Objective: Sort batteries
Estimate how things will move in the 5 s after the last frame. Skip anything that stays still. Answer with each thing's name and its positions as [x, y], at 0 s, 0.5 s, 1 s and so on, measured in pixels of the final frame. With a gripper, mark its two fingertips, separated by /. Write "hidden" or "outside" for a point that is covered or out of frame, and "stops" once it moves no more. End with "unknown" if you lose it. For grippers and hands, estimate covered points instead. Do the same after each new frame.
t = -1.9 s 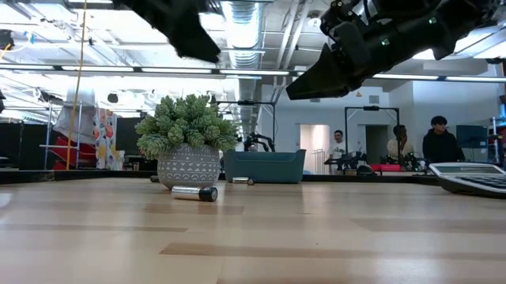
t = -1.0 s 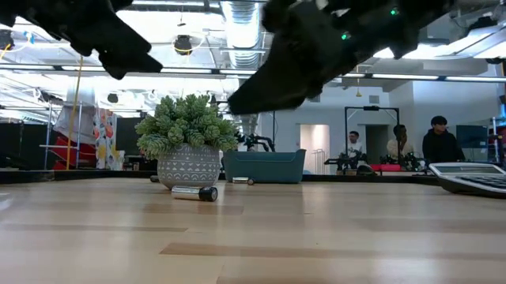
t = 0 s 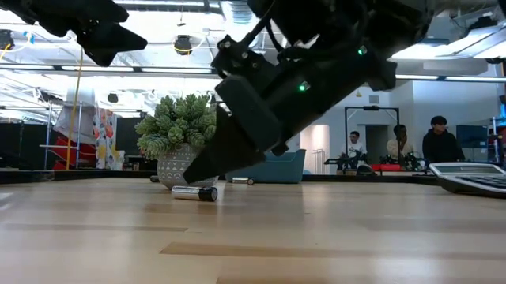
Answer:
silver and black battery: [195, 193] [193, 193] [198, 192] [206, 191] [228, 177] [309, 109] [397, 49] [466, 32] hidden hidden hidden
robot's left gripper: [149, 43]/[132, 19] [149, 43]/[132, 20] [148, 44]/[132, 21] [148, 44]/[132, 21] [148, 44]/[132, 21] [148, 45]/[131, 22] [148, 45]/[132, 22] [150, 46]/[137, 22] [152, 50]/[143, 24] [152, 51]/[145, 26] [139, 54]/[122, 26]
robot's right gripper: [187, 175]/[201, 173] [193, 205]/[207, 199] [201, 213]/[204, 211] [209, 196]/[211, 195] [217, 189]/[218, 187] [268, 105]/[267, 106] [403, 33]/[397, 36] outside outside outside outside

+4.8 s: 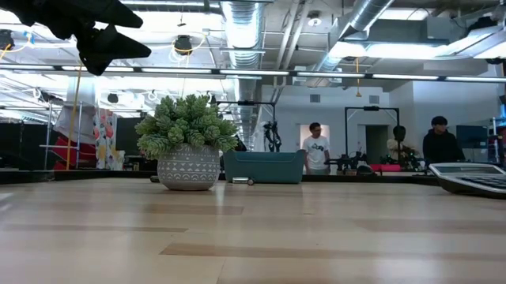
robot's left gripper: [152, 51]/[145, 25] [91, 85]/[62, 58] outside outside outside outside outside outside outside outside outside

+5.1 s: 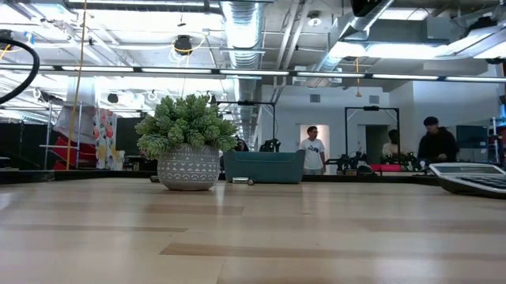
silver and black battery: hidden hidden hidden hidden hidden hidden hidden [171, 53] [303, 20] [482, 16] hidden
robot's left gripper: outside outside outside outside outside outside [49, 114]/[10, 124] [192, 57]/[176, 54] [310, 25]/[313, 9] [464, 22]/outside outside

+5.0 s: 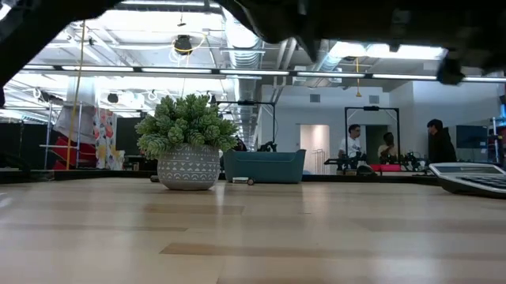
robot's left gripper: outside outside outside outside outside outside outside [262, 7]/outside [129, 54]/[116, 47] [97, 24]/[86, 19] outside
robot's right gripper: outside outside outside outside outside outside outside outside outside outside/[145, 19] outside

